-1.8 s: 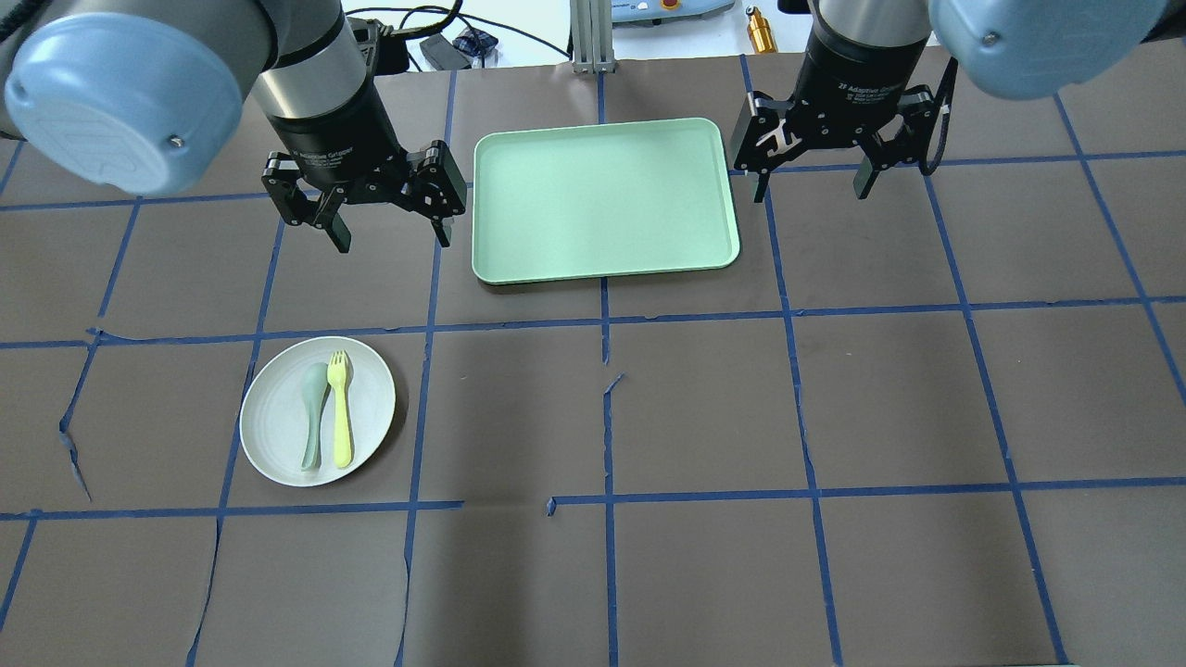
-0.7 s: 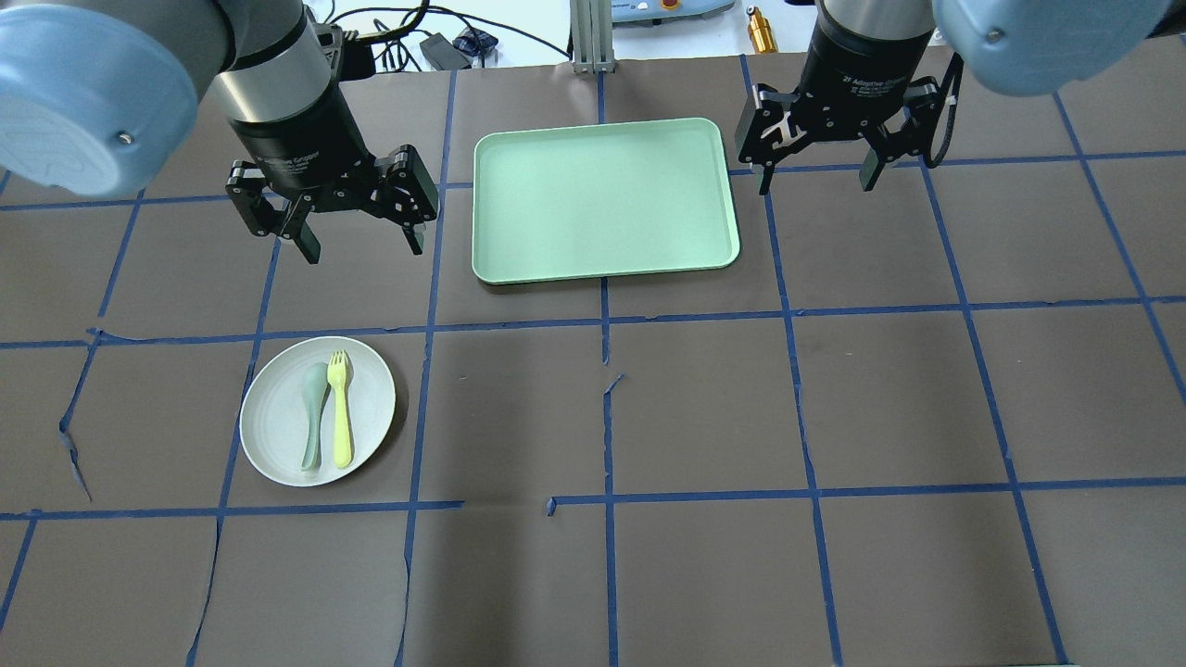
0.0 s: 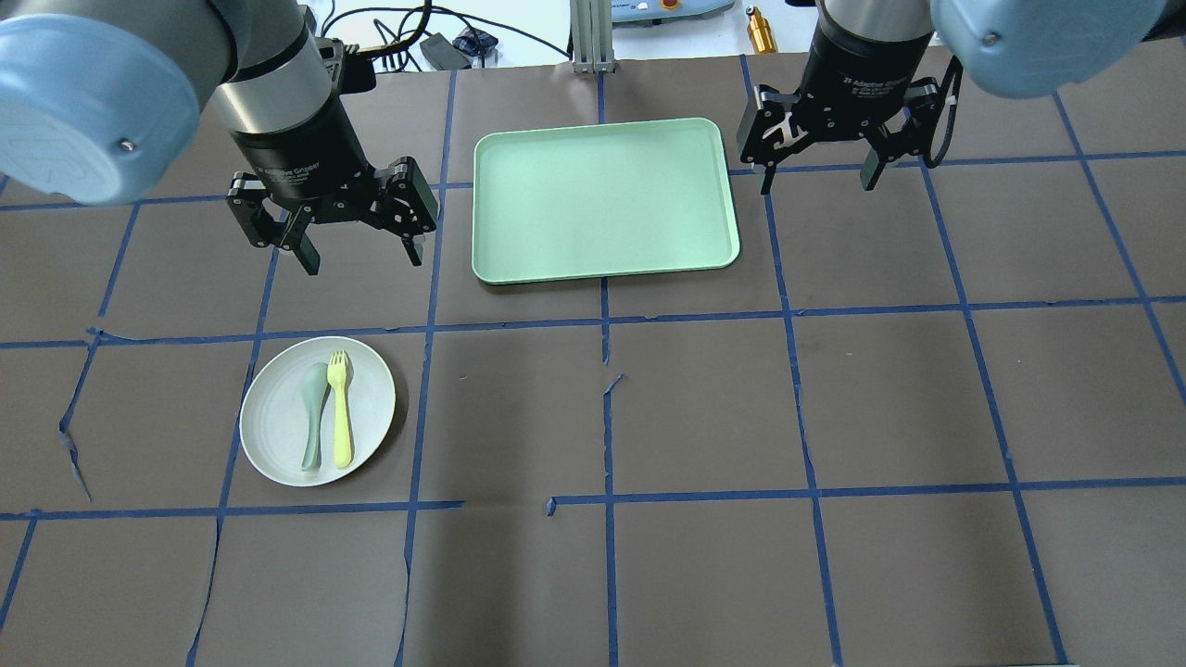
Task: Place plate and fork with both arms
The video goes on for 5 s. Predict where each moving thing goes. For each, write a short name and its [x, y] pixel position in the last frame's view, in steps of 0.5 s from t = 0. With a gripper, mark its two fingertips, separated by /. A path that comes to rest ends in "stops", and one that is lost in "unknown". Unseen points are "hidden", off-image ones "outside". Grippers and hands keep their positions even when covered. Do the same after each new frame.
white round plate: [317, 411] [317, 411] [317, 411] [317, 411] [317, 411] [317, 411] [317, 411] [317, 411] [320, 384] [326, 342] [354, 286]
yellow plastic fork: [339, 409] [339, 409] [339, 409] [339, 409] [339, 409] [339, 409] [339, 409] [339, 409] [342, 384] [347, 345] [373, 292]
pale green spoon: [313, 413] [313, 413] [313, 413] [313, 413] [313, 413] [313, 413] [313, 413] [313, 413] [316, 390] [321, 353] [347, 301]
robot's left gripper: [321, 269]/[416, 260] [323, 267]/[417, 258] [320, 267]/[414, 257] [272, 265]/[363, 253] [193, 298]/[266, 289] [198, 355]/[250, 350] [232, 397]/[274, 393] [240, 420]/[270, 419] [247, 419]/[254, 419] [243, 392]/[246, 392] [274, 311]/[276, 310]

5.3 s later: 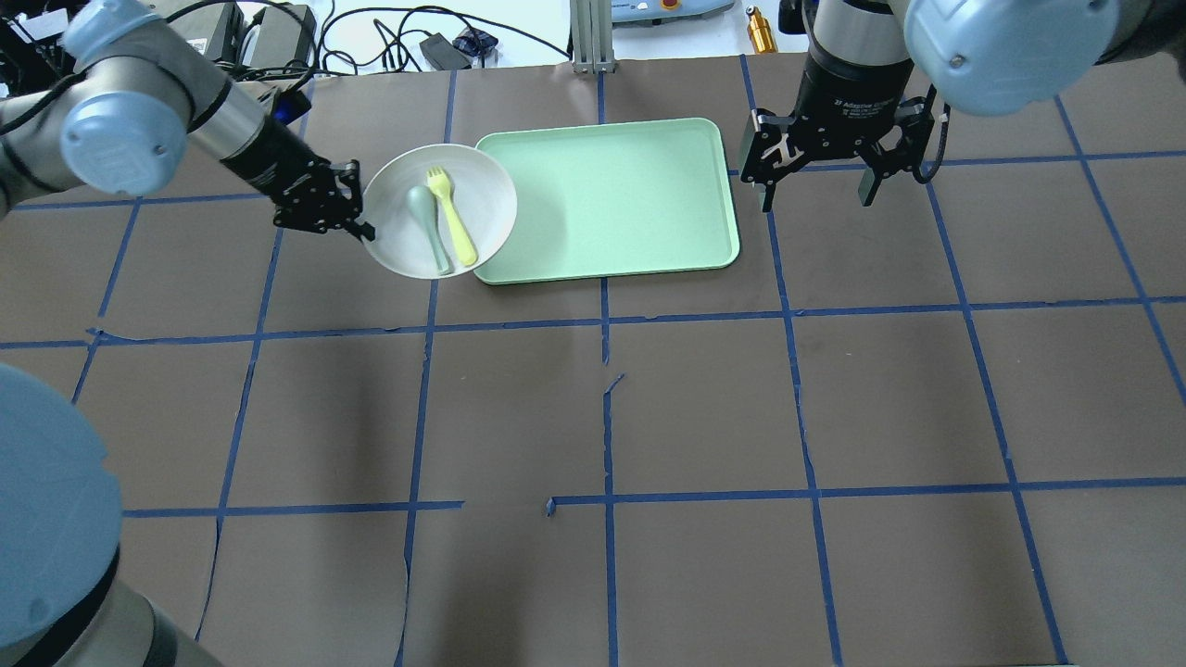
white round plate: [439, 211] [548, 191] [584, 199] [604, 211] stops
yellow plastic fork: [452, 217] [556, 196] [591, 205] [612, 215] [612, 215] [612, 215] [611, 215] [611, 216] [610, 217] [615, 214] [620, 206]
pale green spoon: [428, 226] [537, 206] [571, 214] [591, 222] stops
robot's left gripper: [368, 240]/[370, 238] [482, 209]/[485, 208] [527, 221]/[529, 220] [537, 222]/[546, 219] [443, 201]/[498, 189] [301, 215]/[365, 214] [280, 238]/[342, 238] stops
robot's right gripper: [770, 204]/[861, 199] [768, 208]/[858, 203] [767, 210]/[856, 206] [766, 207]/[854, 202] [731, 160]/[809, 156] [657, 176]/[701, 173] [624, 195]/[659, 192] [612, 215]/[642, 211] [607, 225]/[636, 221] [609, 227]/[632, 224] [622, 221]/[629, 220]

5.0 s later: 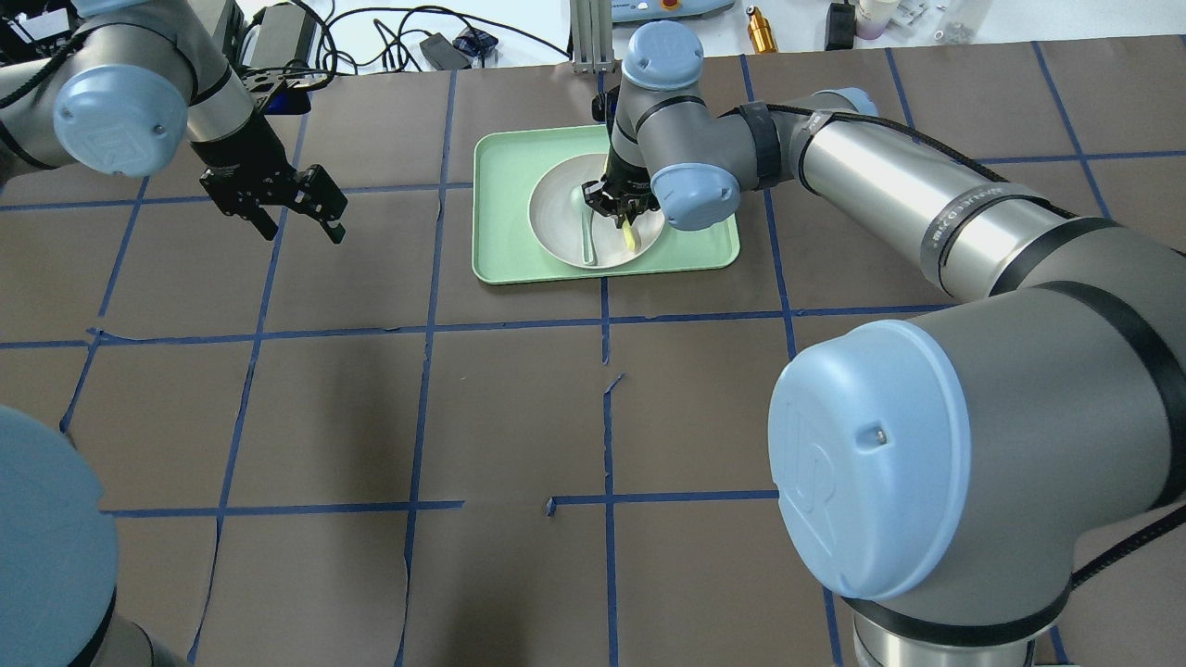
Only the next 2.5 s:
yellow plastic fork: [621, 206] [644, 188] [684, 181] [695, 184] [699, 190] [702, 195]
robot's left gripper: [276, 236]/[338, 239] [270, 234]/[333, 237] [272, 235]/[335, 239] [273, 234]/[336, 238] [257, 212]/[328, 213] [273, 217]/[356, 211]
robot's right gripper: [622, 220]/[630, 219] [636, 189]/[644, 188] [687, 184]/[695, 184] [687, 197]/[713, 196] [688, 173]/[755, 172] [733, 180]/[817, 174]

